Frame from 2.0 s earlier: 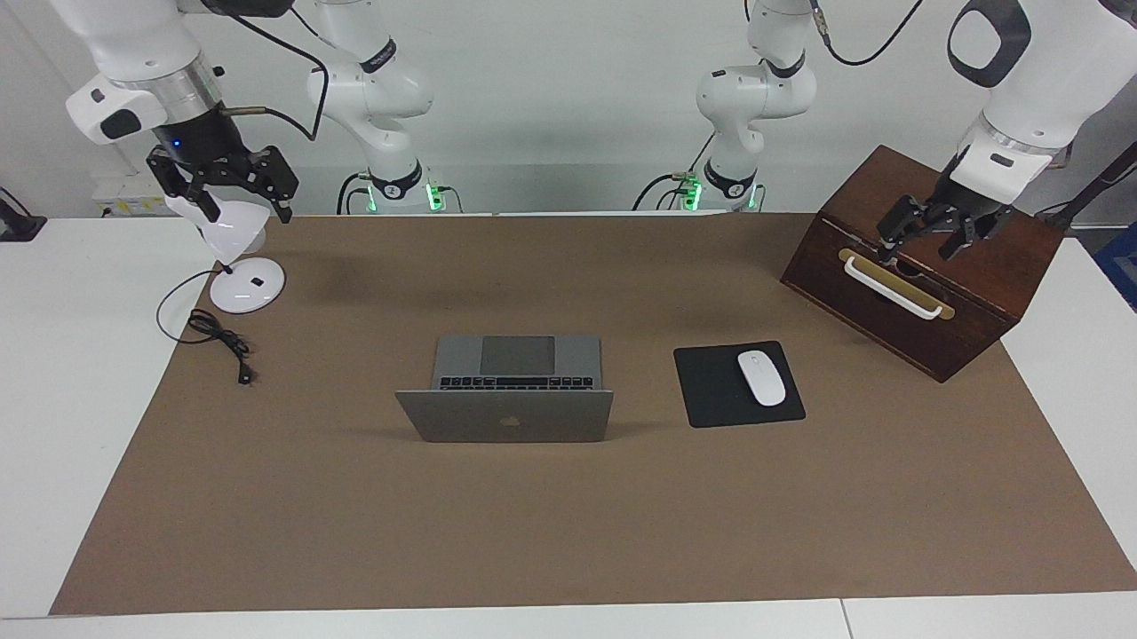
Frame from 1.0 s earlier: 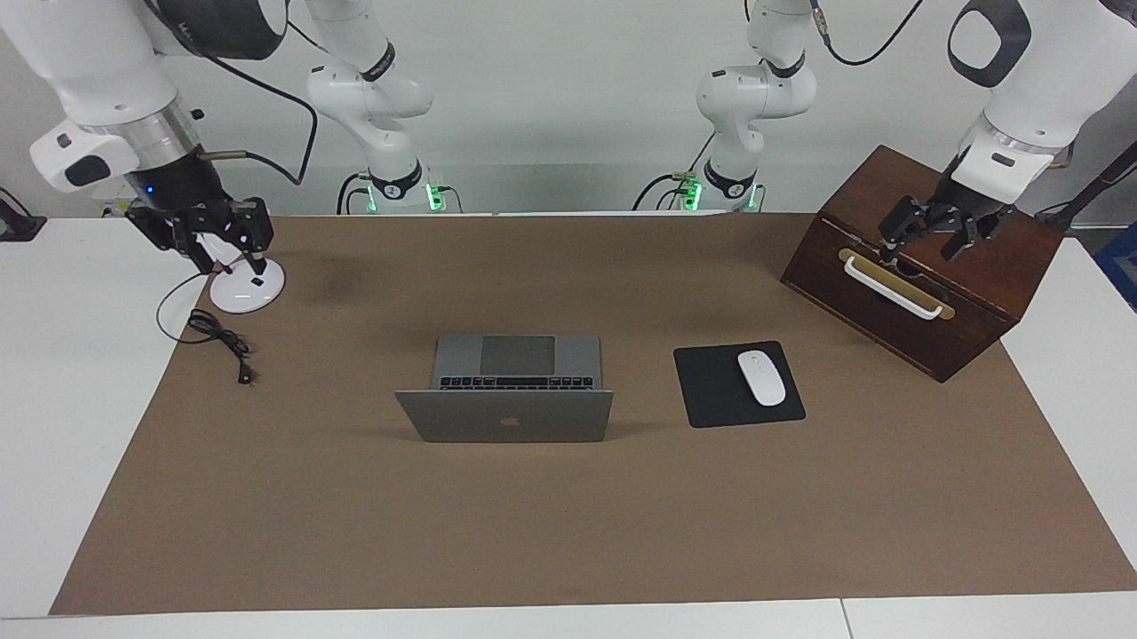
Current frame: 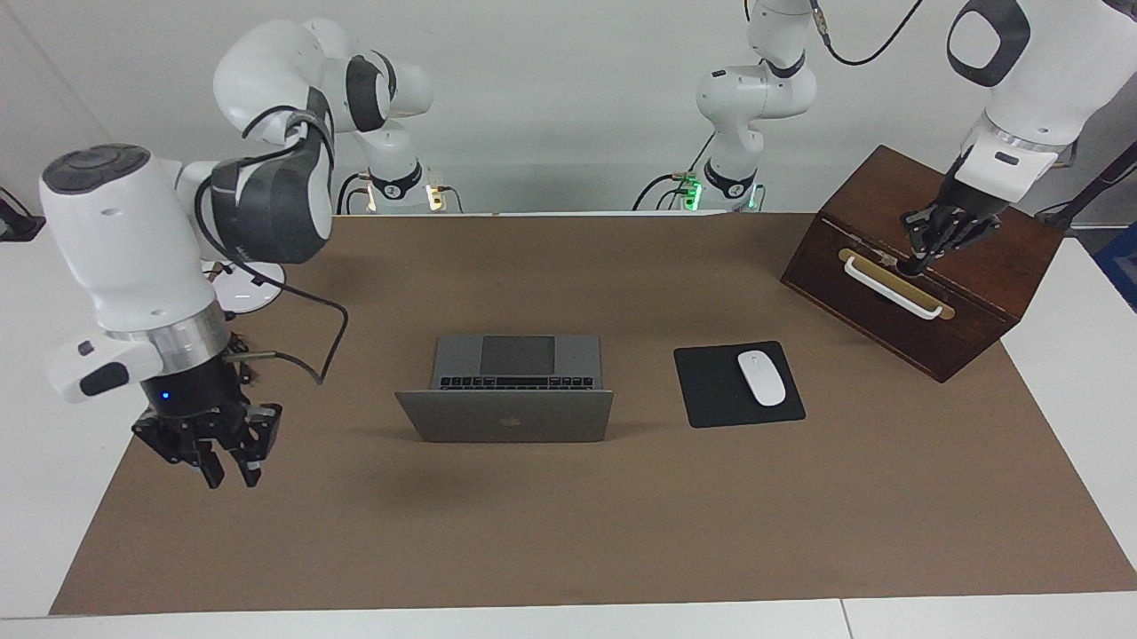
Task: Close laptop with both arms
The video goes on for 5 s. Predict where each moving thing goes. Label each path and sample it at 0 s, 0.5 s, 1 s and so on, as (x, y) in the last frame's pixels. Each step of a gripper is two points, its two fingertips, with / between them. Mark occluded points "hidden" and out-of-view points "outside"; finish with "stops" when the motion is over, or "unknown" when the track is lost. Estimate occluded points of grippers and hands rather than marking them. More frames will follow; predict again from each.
robot's left gripper: (918, 264)/(920, 264) (920, 276)/(921, 276) (878, 298)/(878, 298) (792, 313)/(792, 313) (708, 302)/(708, 302) (641, 295)/(642, 295) (600, 313)/(600, 313) (600, 329)/(600, 329) (596, 348)/(596, 348) stops
robot's right gripper: (219, 483)/(254, 482) (337, 536)/(338, 536) (408, 501)/(408, 501) (439, 460)/(440, 460) (470, 427)/(471, 427) (482, 417)/(482, 417) stops

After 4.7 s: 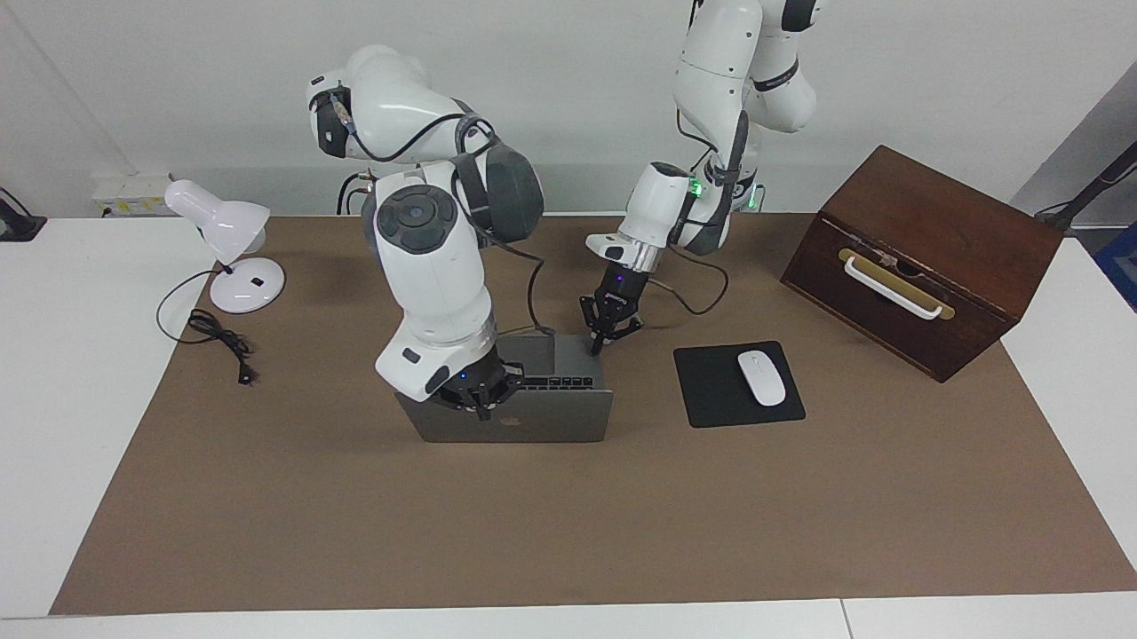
robot's right gripper: (484, 415)/(485, 415) (489, 408)/(490, 408) (486, 398)/(487, 398) (492, 383)/(493, 382) (489, 366)/(490, 366) (496, 366)/(496, 366) (500, 361)/(501, 361) (502, 363)/(503, 363) (504, 366)/(504, 366) (507, 372)/(507, 372) (510, 377)/(510, 377)

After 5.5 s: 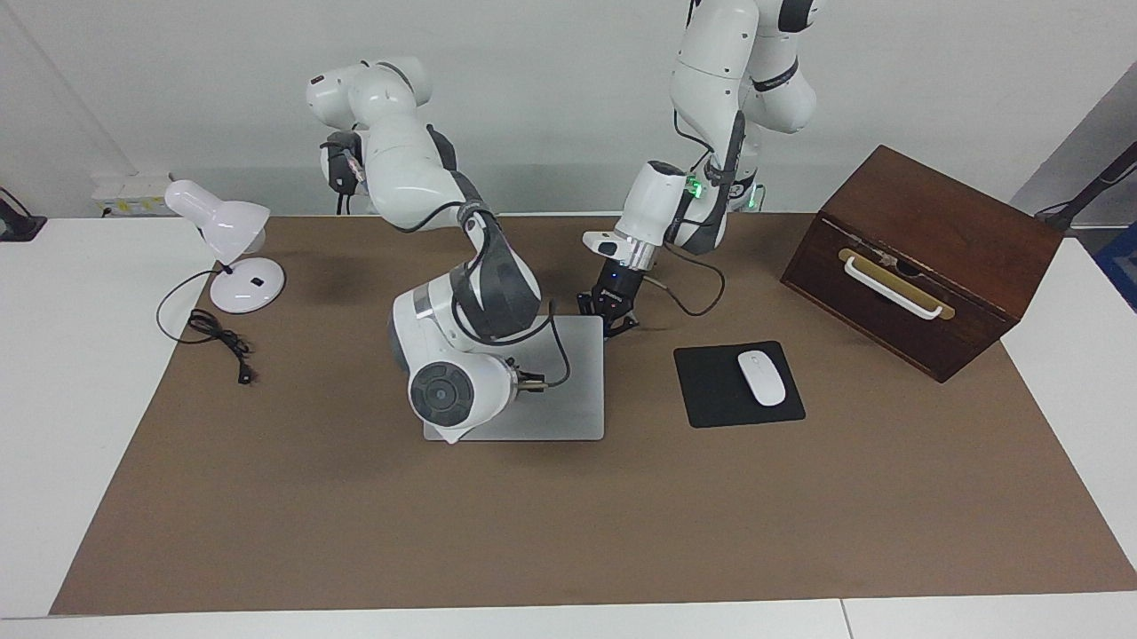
robot's right gripper: (516, 380)/(517, 380) (518, 383)/(518, 383) (519, 388)/(519, 389) (523, 391)/(524, 391) (525, 391)/(526, 391) (525, 391)/(526, 391) (525, 391)/(525, 391) (517, 378)/(518, 378) (516, 371)/(517, 372) (495, 368)/(496, 368) (360, 343)/(360, 343)

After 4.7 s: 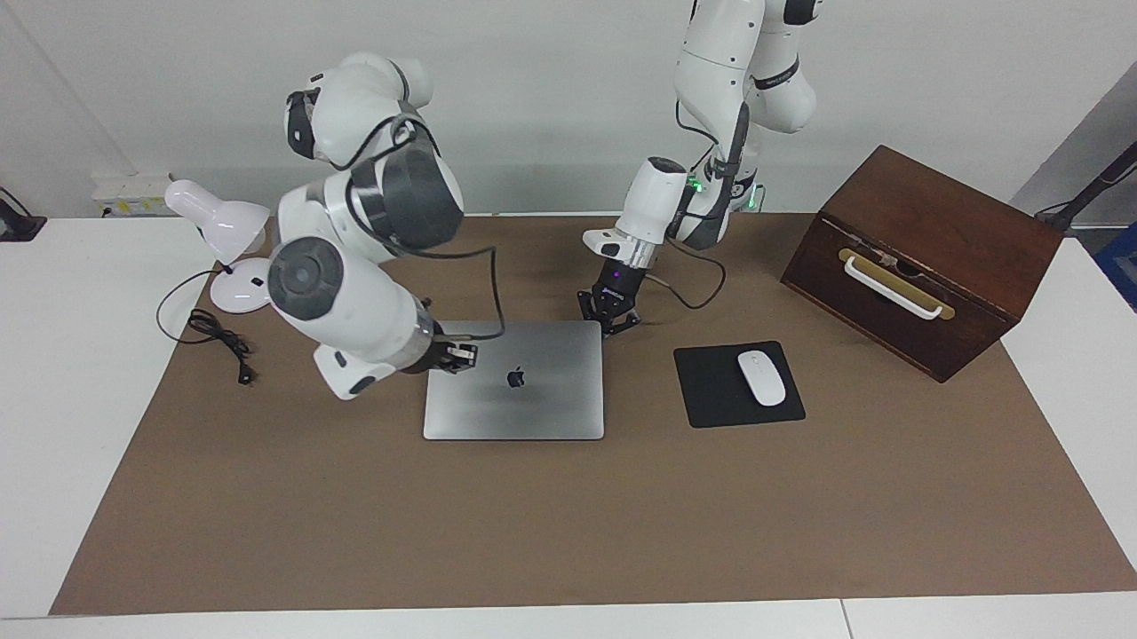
robot's left gripper: (592, 348)/(592, 348) (598, 331)/(598, 331) (617, 300)/(617, 300) (668, 278)/(673, 280) (745, 250)/(792, 261) (822, 248)/(872, 253) (877, 243)/(932, 243) (886, 241)/(944, 242) (865, 248)/(920, 248) (877, 250)/(933, 247) (884, 255)/(941, 252)
robot's right gripper: (457, 368)/(457, 368) (320, 330)/(320, 330) (326, 346)/(341, 344) (283, 311)/(340, 302) (265, 280)/(335, 277) (215, 247)/(287, 246) (207, 223)/(282, 218) (213, 209)/(286, 207) (214, 208)/(287, 206) (226, 203)/(297, 202) (240, 196)/(309, 195)

